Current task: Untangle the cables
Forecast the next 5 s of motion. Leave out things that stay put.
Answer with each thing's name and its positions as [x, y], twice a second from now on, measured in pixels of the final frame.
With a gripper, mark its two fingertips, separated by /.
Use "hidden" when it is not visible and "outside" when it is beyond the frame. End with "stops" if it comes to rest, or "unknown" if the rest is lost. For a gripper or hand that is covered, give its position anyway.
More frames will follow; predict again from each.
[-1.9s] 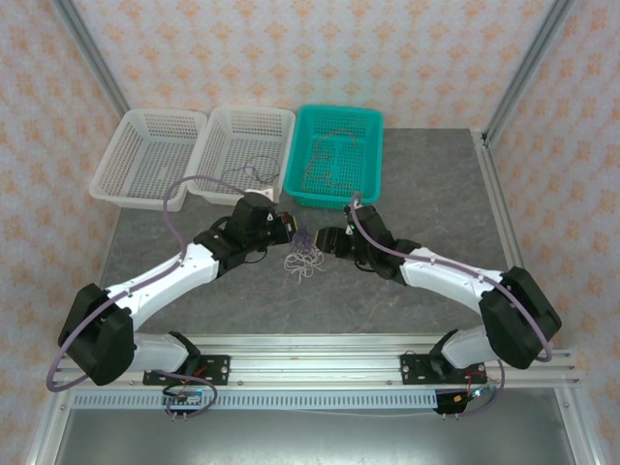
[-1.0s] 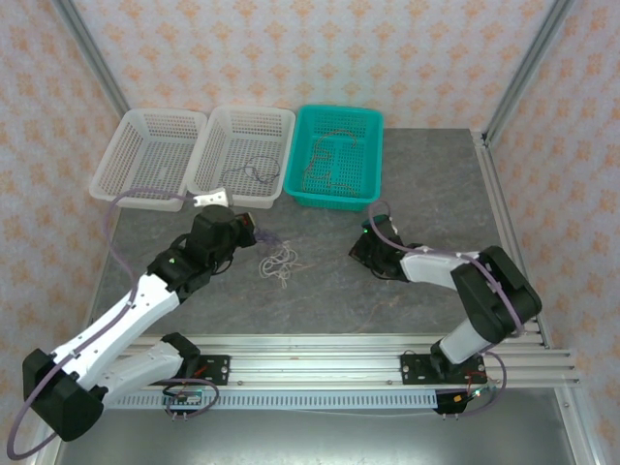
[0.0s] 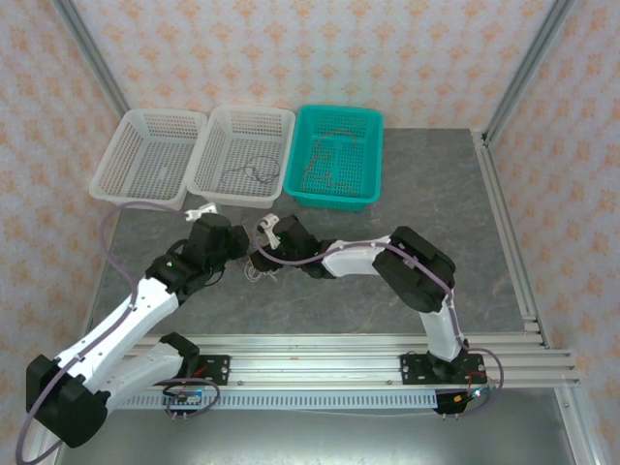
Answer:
white cable bundle: [260, 269] [268, 273] [279, 279] [290, 278] [311, 272] [355, 263] [362, 264] [351, 268] [360, 268] [371, 274] [384, 270]
thin purple cable: [250, 251] [248, 261] [254, 267] [261, 265] [275, 258] [303, 250] [299, 259] [284, 264] [278, 250] [277, 239] [278, 244]
thin purple cable: [253, 252] [252, 262] [259, 269] [267, 266] [282, 259] [321, 251] [324, 259] [313, 267] [331, 260] [369, 252] [401, 246]
robot's left gripper: [227, 238]/[240, 233] [223, 245]/[249, 235] [222, 251]/[245, 241] [209, 264]/[231, 251] [231, 254]/[231, 253] [213, 250]/[213, 250] [218, 249]/[218, 249] [223, 251]/[223, 251] [188, 234]/[188, 234] [168, 246]/[168, 246] [157, 251]/[157, 251]
robot's right gripper: [254, 256]/[268, 246] [274, 267]/[275, 267] [284, 270]/[284, 270] [285, 270]/[285, 270] [293, 266]/[293, 266] [388, 259]/[388, 259] [340, 251]/[360, 246] [305, 272]/[316, 252] [325, 256]/[328, 253] [363, 246]/[371, 247] [399, 249]/[400, 250]

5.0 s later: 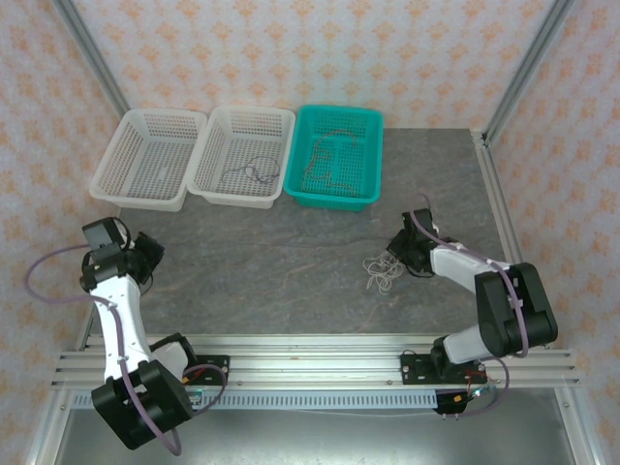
white cable bundle: [384, 270] [370, 264] [360, 265] [359, 265] [369, 265] [380, 264] [376, 258] [356, 252] [353, 261] [347, 248] [347, 241]
thin purple cable: [278, 244] [302, 259] [306, 262] [308, 262] [307, 257] [306, 253] [307, 258] [310, 268] [309, 271] [304, 267] [295, 262]
thin purple cable: [401, 246] [385, 232] [374, 228] [370, 226] [378, 228] [385, 231] [383, 227] [369, 217] [363, 219] [357, 216] [347, 222]
robot's left gripper: [158, 251]/[158, 251] [222, 248]/[238, 242] [304, 222]/[321, 233] [334, 219]/[342, 225] [322, 210]/[322, 210] [236, 192]/[236, 192] [291, 221]/[299, 226] [314, 210]/[323, 227] [341, 218]/[345, 237] [342, 217]/[342, 218] [324, 213]/[324, 214]
robot's right gripper: [399, 249]/[400, 249] [377, 233]/[378, 233] [359, 229]/[359, 229] [358, 231]/[358, 231] [374, 227]/[374, 227] [412, 245]/[412, 245] [380, 240]/[381, 240] [365, 223]/[366, 223] [359, 229]/[359, 229] [360, 223]/[361, 223] [364, 225]/[366, 226]

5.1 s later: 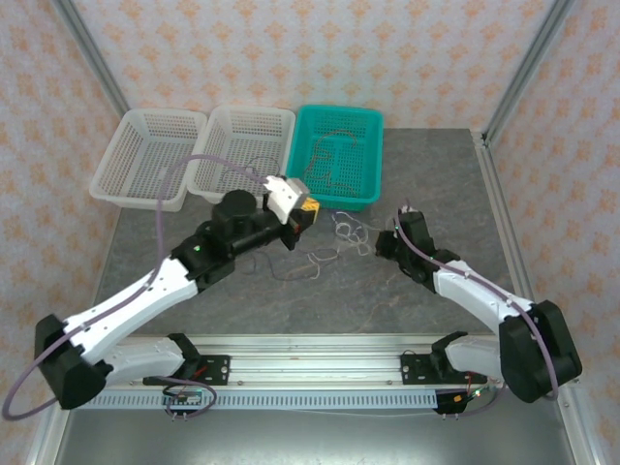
white cable bundle: [347, 239] [325, 235] [330, 244] [334, 249] [346, 250] [351, 255] [341, 258] [342, 261] [346, 261] [358, 257] [377, 256]
thin purple cable: [294, 261] [288, 261] [288, 261] [287, 263] [281, 256] [285, 240] [305, 241] [314, 243] [308, 242] [296, 240] [292, 238]
thin purple cable: [345, 224] [324, 221] [325, 219] [335, 218] [383, 233] [420, 258] [393, 265] [391, 272] stops
robot's left gripper: [318, 204]/[318, 205] [321, 196]/[321, 197] [326, 202]/[326, 203] [301, 200]/[302, 200] [240, 194]/[241, 194] [219, 185]/[219, 185] [281, 196]/[281, 196] [305, 206]/[305, 206] [304, 204]/[304, 204] [276, 208]/[276, 208] [231, 195]/[231, 195]
robot's right gripper: [380, 238]/[383, 239] [372, 229]/[390, 227] [321, 230]/[339, 214] [330, 209]/[331, 209] [400, 218]/[401, 218] [449, 238]/[449, 239] [403, 233]/[422, 245] [319, 224]/[332, 219] [311, 230]/[311, 230] [339, 214]/[339, 214] [424, 232]/[424, 232]

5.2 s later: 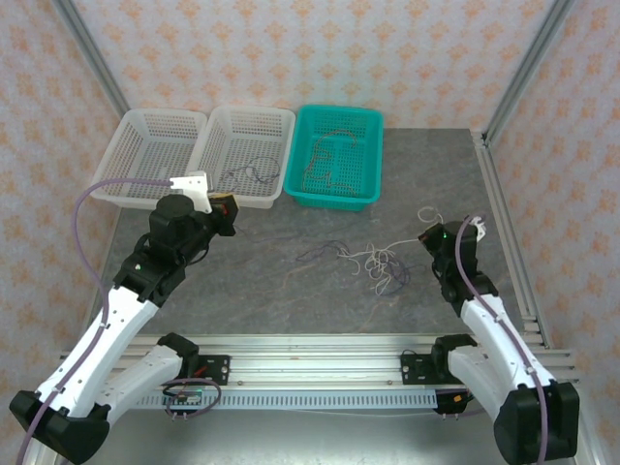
white cable bundle: [384, 257] [372, 259] stops
thin purple cable: [294, 237] [283, 200] [253, 143] [227, 133] [229, 145] [233, 154] [232, 166] [232, 172] [232, 167] stops
robot's left gripper: [232, 195]/[232, 195] [210, 89]/[210, 89] outside outside outside outside [186, 1]/[187, 1] [176, 12]/[176, 12] [181, 17]/[181, 17] [187, 126]/[188, 126] [211, 130]/[211, 130]
robot's right gripper: [435, 228]/[435, 228] [416, 249]/[416, 249] [422, 253]/[422, 253] [432, 258]/[432, 258] [415, 248]/[422, 253] [352, 211]/[382, 206] [261, 224]/[282, 202] [251, 243]/[266, 218] [245, 244]/[258, 219] [249, 202]/[249, 202] [244, 125]/[244, 125]

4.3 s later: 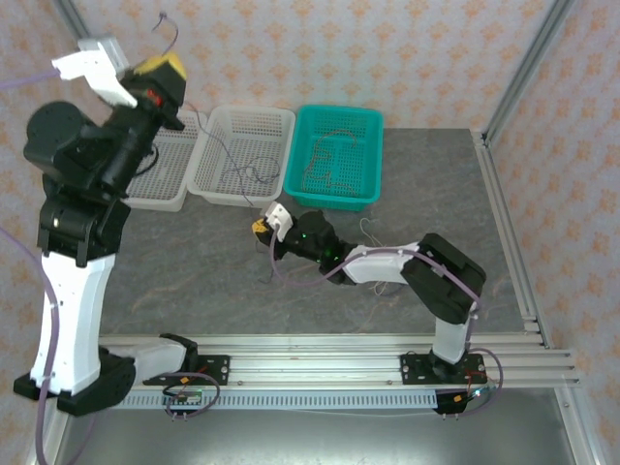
white cable bundle: [373, 260] [373, 260] [373, 260] [373, 260] [373, 260] [373, 260] [349, 277] [325, 294] [305, 308] stops
thin purple cable: [392, 275] [392, 275] [392, 275] [392, 275] [392, 275] [392, 275] [372, 287] [352, 299] [335, 308] stops
robot's left gripper: [172, 55]/[172, 55] [217, 155]/[217, 155] [208, 117]/[208, 117] [224, 114]/[224, 114] [223, 122]/[239, 117] [214, 125]/[249, 118] [311, 240]/[345, 253] [284, 213]/[324, 217] [228, 215]/[268, 211] [314, 253]/[335, 260] [340, 273]/[361, 280]
robot's right gripper: [254, 226]/[254, 226] [244, 155]/[244, 155] [250, 132]/[250, 132] [260, 179]/[281, 166] [297, 150]/[330, 138] [351, 177]/[385, 181] [399, 246]/[425, 267] [358, 266]/[358, 266] [304, 291]/[319, 277] [398, 237]/[419, 249] [394, 256]/[415, 270]

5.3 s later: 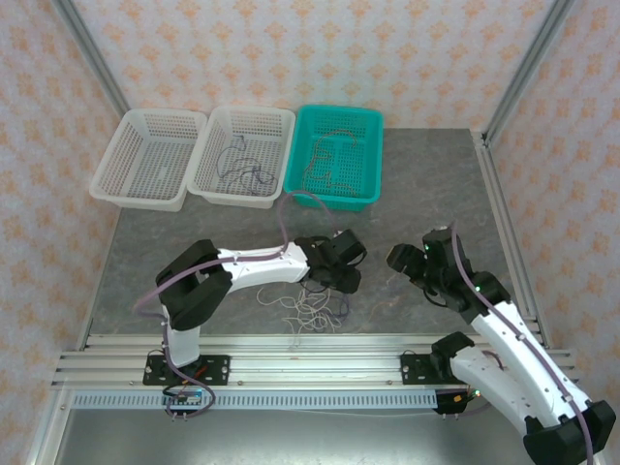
white cable bundle: [303, 307] [312, 297] [320, 287] [326, 279] stops
thin purple cable: [335, 305] [337, 283] [338, 261] [333, 244] [301, 246] [269, 248] [251, 198] [238, 113] [237, 150] [244, 171] [245, 174]
robot's left gripper: [343, 280]/[353, 283] [344, 273]/[344, 273] [346, 232]/[346, 232] [306, 180]/[306, 180] [219, 160]/[219, 160] [235, 198]/[235, 198] [228, 113]/[228, 113] outside [223, 78]/[224, 78] [223, 145]/[248, 134] [223, 133]/[251, 122]
robot's right gripper: [394, 256]/[415, 269] [389, 262]/[411, 273] [337, 264]/[357, 259] [344, 248]/[349, 249] [372, 247]/[373, 248] [352, 241]/[370, 239] [353, 235]/[376, 233] [361, 235]/[383, 234] [368, 237]/[391, 238] [372, 242]/[395, 244] [370, 244]/[393, 248]

